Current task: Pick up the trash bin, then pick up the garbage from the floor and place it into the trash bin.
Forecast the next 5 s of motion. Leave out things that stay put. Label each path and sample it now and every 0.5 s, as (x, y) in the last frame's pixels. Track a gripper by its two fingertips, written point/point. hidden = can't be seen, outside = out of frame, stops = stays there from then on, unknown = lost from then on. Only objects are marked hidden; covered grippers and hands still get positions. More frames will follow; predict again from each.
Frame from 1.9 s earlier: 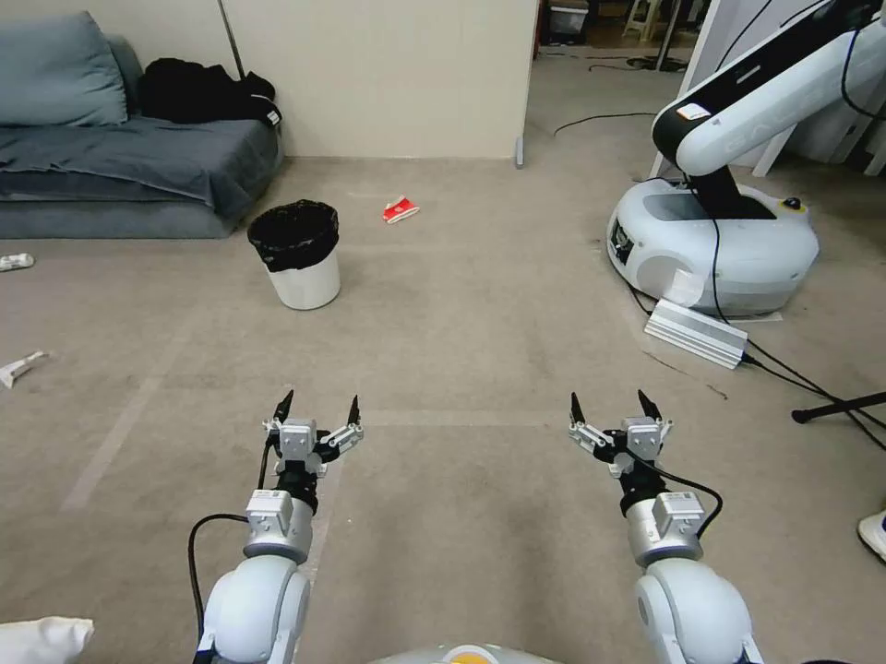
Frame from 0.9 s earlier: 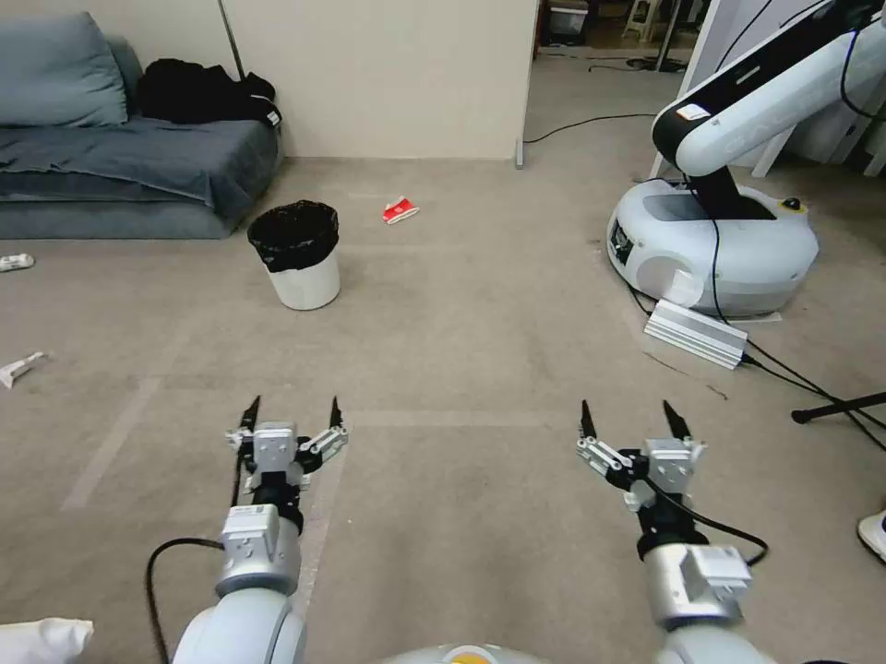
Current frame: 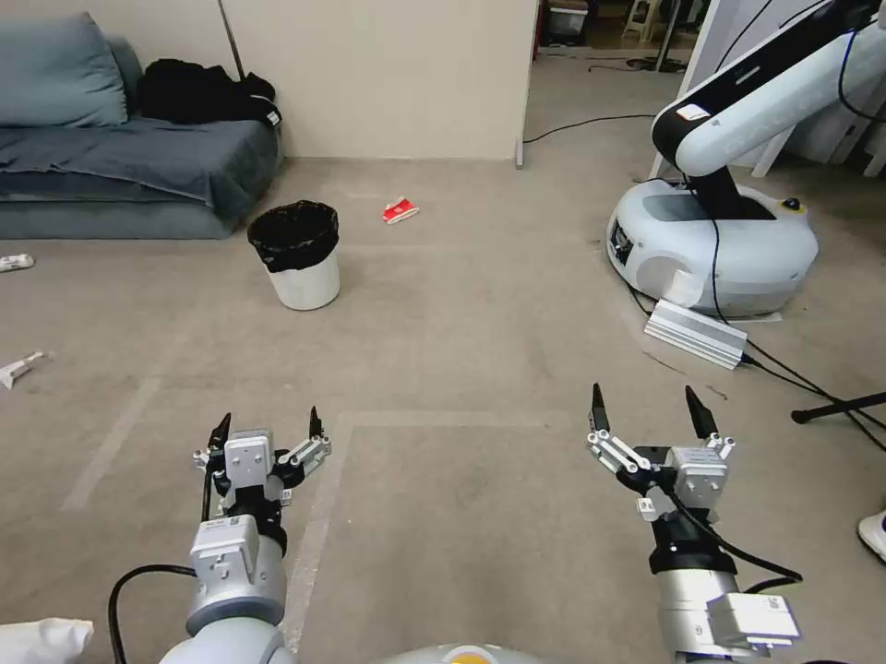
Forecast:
white trash bin with black liner: (295, 255) (295, 255) (295, 257) (290, 269) (277, 296) (262, 328) (241, 365) (221, 405) (194, 454) stops
crushed red and white paper cup: (401, 210) (401, 210) (401, 212) (400, 220) (399, 238) (396, 256) (392, 278) (389, 299) (385, 324) stops
robot's left gripper: (229, 418)/(312, 408) (243, 414)/(325, 411) (244, 412)/(325, 409) (244, 413)/(325, 409) (244, 412)/(325, 408) (241, 413)/(323, 408) (235, 412)/(318, 407) (233, 414)/(316, 408) (230, 413)/(313, 407) (216, 410)/(300, 401) (66, 382)/(166, 354)
robot's right gripper: (686, 391)/(597, 389) (681, 394)/(592, 393) (680, 395)/(592, 396) (676, 397)/(588, 399) (674, 398)/(587, 401) (673, 399)/(586, 401) (670, 401)/(584, 402) (672, 400)/(585, 402) (669, 396)/(582, 400) (667, 396)/(579, 402) (661, 400)/(576, 406)

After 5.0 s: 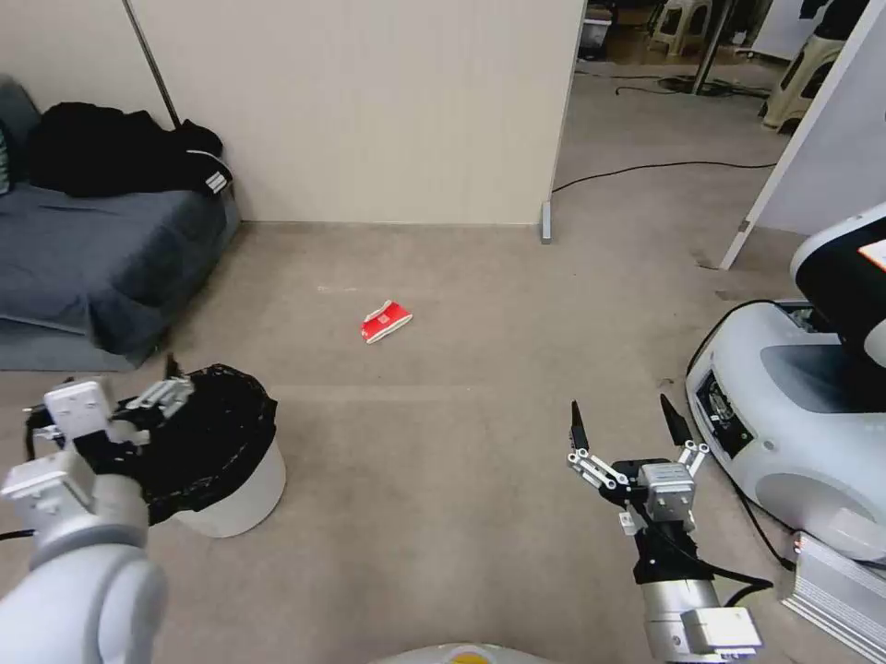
white trash bin with black liner: (197, 450) (197, 450) (197, 450) (197, 450) (197, 450) (197, 450) (197, 450) (197, 450) (198, 450) (207, 451) (216, 452)
robot's left gripper: (66, 382)/(166, 354) (37, 417)/(128, 383) (53, 468)/(142, 436) (93, 485)/(168, 453) (130, 469)/(193, 436) (107, 473)/(169, 439) (87, 461)/(158, 424) (77, 490)/(147, 452) (124, 487)/(181, 453) (143, 487)/(175, 467) (160, 494)/(173, 485)
robot's right gripper: (661, 400)/(576, 406) (661, 401)/(575, 408) (659, 399)/(574, 406) (656, 400)/(572, 408) (653, 403)/(569, 412) (646, 405)/(564, 415) stops

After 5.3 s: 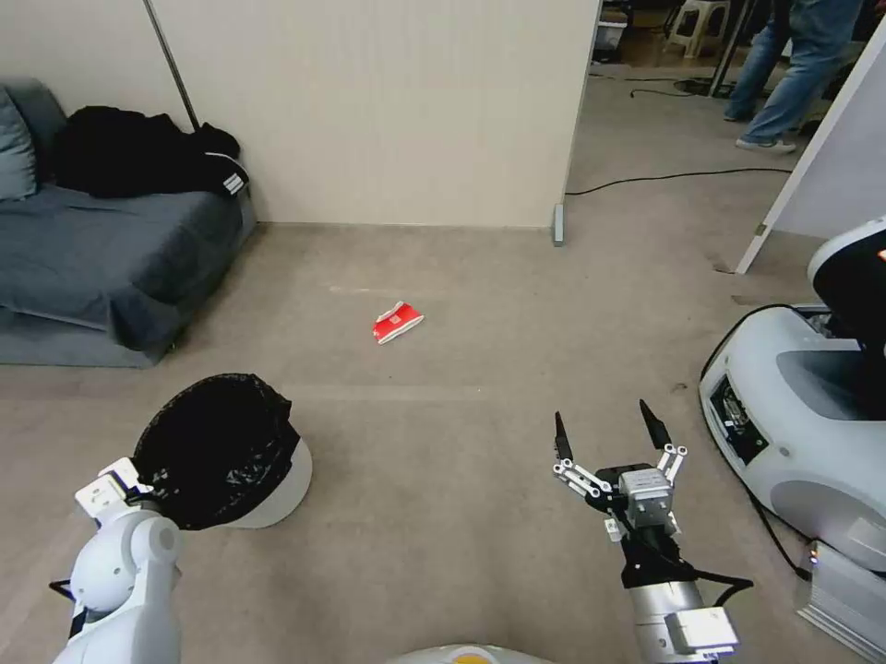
white trash bin with black liner: (221, 452) (228, 450) (242, 412) (261, 418) (302, 462) (349, 487) (357, 486) (352, 483) (347, 480) (341, 477) (336, 476)
robot's left gripper: (161, 500)/(175, 491) (168, 492)/(179, 485) (160, 422)/(161, 421) (179, 406)/(180, 406) (203, 444)/(204, 444) (274, 465)/(275, 465) (272, 462)/(272, 462) (264, 459)/(264, 459) (261, 458)/(262, 458) (253, 457)/(254, 457) (249, 456)/(250, 456)
robot's right gripper: (640, 405)/(559, 417) (639, 402)/(557, 414) (639, 399)/(556, 412) (639, 394)/(556, 409) (629, 382)/(546, 399) (629, 388)/(547, 404) (630, 390)/(547, 406) (631, 389)/(549, 405) (631, 387)/(548, 404) (624, 387)/(542, 407) (621, 390)/(540, 410)

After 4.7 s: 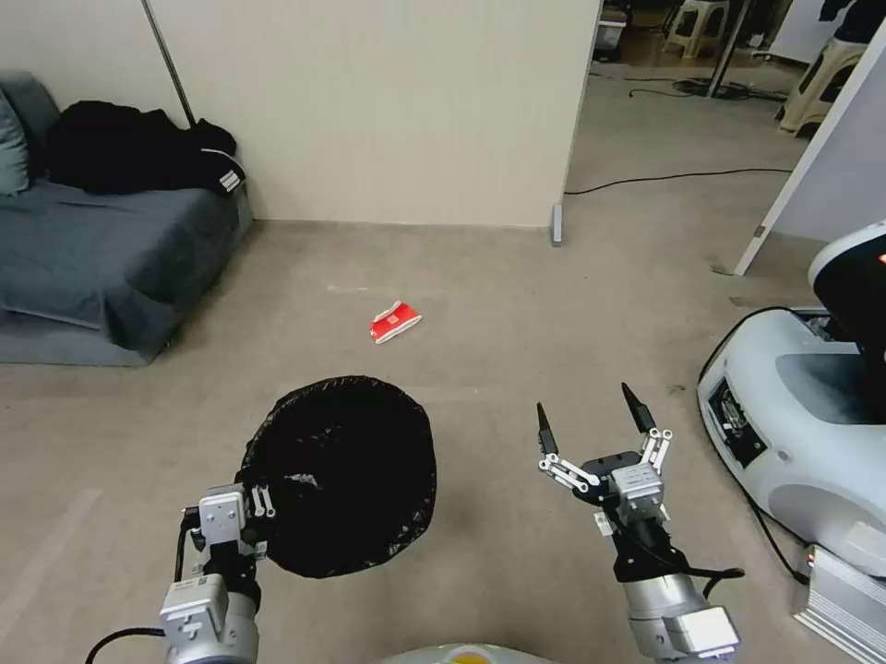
white trash bin with black liner: (338, 476) (335, 476) (334, 476) (335, 475) (335, 474) (335, 474) (336, 473) (335, 473) (325, 470) (313, 465) (308, 463)
crushed red and white paper cup: (395, 322) (389, 355) (385, 396) hidden hidden (424, 433) (431, 433) stops
robot's left gripper: (252, 457)/(252, 457) (248, 456)/(249, 456) (246, 456)/(247, 456) (246, 455)/(247, 455) (247, 455)/(248, 455) (247, 455)/(248, 455) (249, 454)/(250, 454) (248, 454)/(249, 454) (225, 448)/(226, 448) stops
robot's right gripper: (622, 388)/(540, 408) (621, 390)/(540, 410) (620, 391)/(539, 411) (621, 389)/(539, 409) (621, 388)/(539, 409) (621, 388)/(539, 409) (621, 388)/(538, 410) (619, 389)/(537, 411) (616, 353)/(538, 376) (566, 318)/(507, 353) (465, 327)/(437, 374)

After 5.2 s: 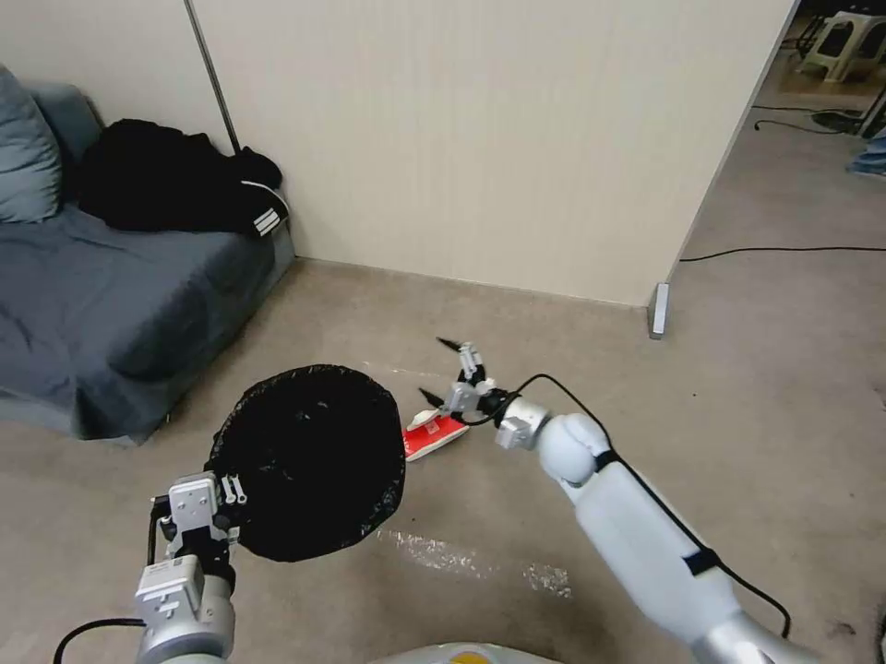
robot's right gripper: (435, 343)/(419, 392) (438, 379)/(433, 425) (453, 381)/(449, 427) (450, 381)/(442, 426) (439, 378)/(429, 423) (434, 386)/(426, 431) (429, 396)/(426, 441) (421, 404)/(417, 450) (419, 417)/(416, 464) (437, 414)/(431, 459) (441, 409)/(432, 453)

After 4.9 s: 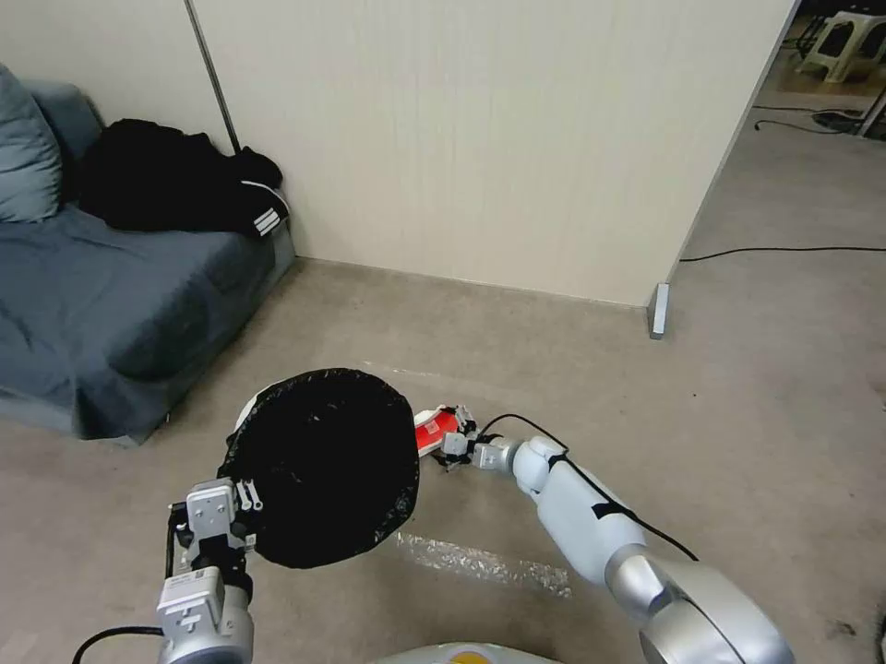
white trash bin with black liner: (321, 468) (321, 469) (324, 470) (332, 473) (336, 474) (336, 474) (336, 474) (335, 474) (332, 468) (338, 464) (343, 463)
crushed red and white paper cup: (433, 433) (433, 433) (434, 433) (435, 432) (435, 432) (432, 427) (433, 423) (432, 412) (448, 351) (432, 319) (392, 339)
robot's left gripper: (232, 452)/(233, 452) (232, 453)/(233, 453) (232, 453)/(233, 453) (244, 455)/(245, 455) (249, 457)/(250, 457) (249, 458)/(250, 458) (249, 457)/(250, 457) (249, 457)/(250, 456) (245, 451)/(246, 451) (256, 448)/(256, 448) (264, 447)/(265, 446)
robot's right gripper: (441, 410)/(434, 454) (441, 410)/(432, 454) (445, 412)/(435, 455) (451, 406)/(439, 448) (449, 406)/(436, 447) (445, 421)/(438, 441) (443, 431)/(443, 431) (445, 423)/(445, 423) (464, 370)/(463, 370) (465, 309)/(464, 309) (391, 424)/(391, 424)

